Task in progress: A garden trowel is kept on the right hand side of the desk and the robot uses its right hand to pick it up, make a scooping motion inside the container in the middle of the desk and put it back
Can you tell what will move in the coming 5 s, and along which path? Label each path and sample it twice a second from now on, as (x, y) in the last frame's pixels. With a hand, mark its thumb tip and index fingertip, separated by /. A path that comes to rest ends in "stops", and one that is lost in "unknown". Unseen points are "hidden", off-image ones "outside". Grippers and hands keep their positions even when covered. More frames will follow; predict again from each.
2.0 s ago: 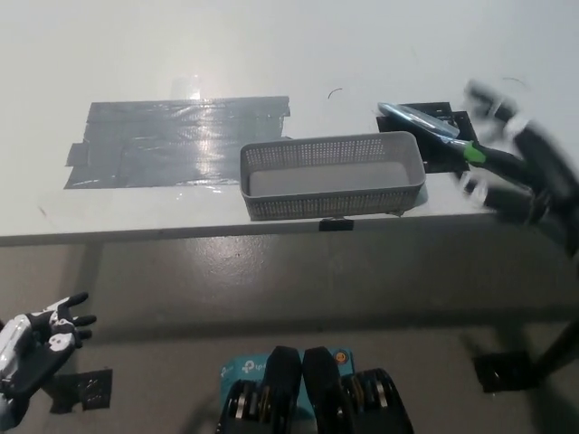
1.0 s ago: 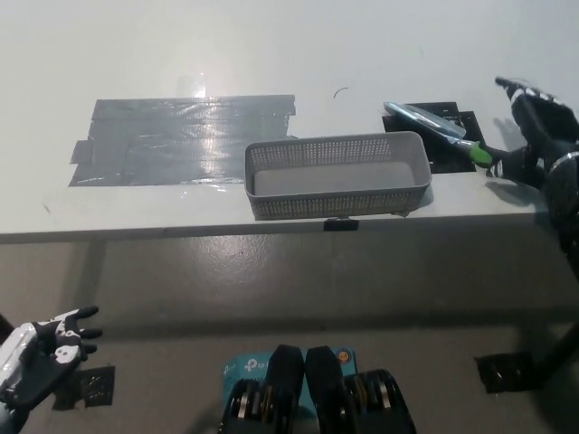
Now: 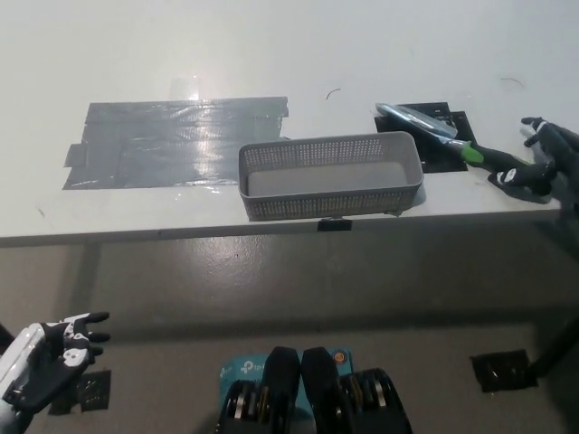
garden trowel with black and green handle: (467, 147) (462, 145) (470, 137) (469, 142) (471, 147) (467, 135) (482, 108) (479, 76) (484, 99) (499, 129) (478, 135)
left robot hand: (80, 335)/(109, 315) (82, 333)/(110, 312) (93, 329)/(121, 309) (102, 331)/(130, 311) (108, 338)/(136, 322) (109, 344)/(137, 329) (110, 354)/(138, 337) (110, 359)/(139, 343) (109, 358)/(137, 342) (108, 355)/(136, 336) (114, 345)/(142, 328)
right robot hand: (489, 178)/(522, 120) (492, 177)/(504, 148) (504, 173)/(506, 153) (506, 178)/(503, 156) (519, 182)/(509, 157) (525, 173)/(509, 161) (541, 150)/(526, 138) (548, 113)/(532, 104) (560, 120)/(543, 117) (575, 137)/(561, 139) (559, 132)/(538, 126)

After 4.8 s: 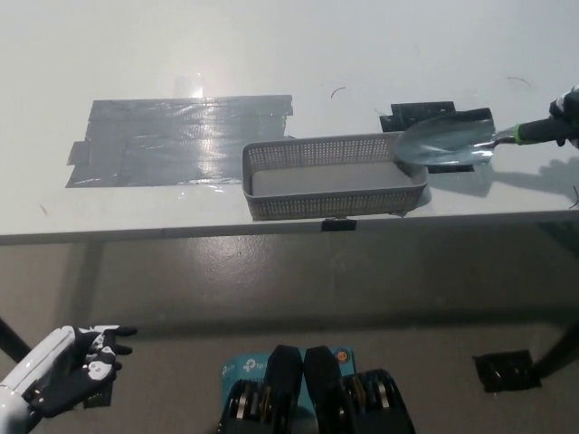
garden trowel with black and green handle: (497, 137) (451, 134) (456, 125) (458, 119) (432, 131) (387, 148) (363, 166) (356, 172) (349, 165) (348, 142) (350, 41)
gray perforated plastic basket: (333, 175) (333, 175) (333, 175) (333, 175) (333, 175) (332, 176) (328, 176) (324, 176) (316, 173) (325, 175) (331, 174)
left robot hand: (109, 349)/(137, 331) (121, 338)/(149, 323) (125, 334)/(153, 318) (130, 330)/(159, 314) (138, 326)/(167, 308) (144, 320)/(173, 301) (150, 319)/(179, 300) (165, 324)/(195, 309) (178, 341)/(205, 326) (183, 364)/(210, 350) (178, 379)/(205, 362)
right robot hand: (574, 142)/(560, 144) (535, 117)/(505, 99) (534, 101)/(505, 85) (532, 90)/(503, 75) (501, 103)/(471, 90) (452, 135)/(423, 118) (427, 173)/(404, 150) (419, 179)/(398, 157) (415, 170)/(391, 149) (417, 140)/(395, 132) (431, 43)/(409, 38)

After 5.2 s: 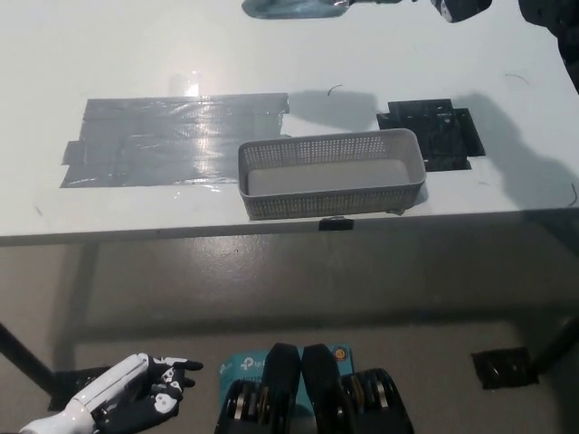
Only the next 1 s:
garden trowel with black and green handle: (351, 1) (455, 104) (507, 124)
left robot hand: (176, 384)/(203, 366) (169, 399)/(195, 380) (160, 403)/(186, 384)
right robot hand: (437, 5)/(414, 0) (511, 124)/(500, 100) (556, 155)/(546, 146)

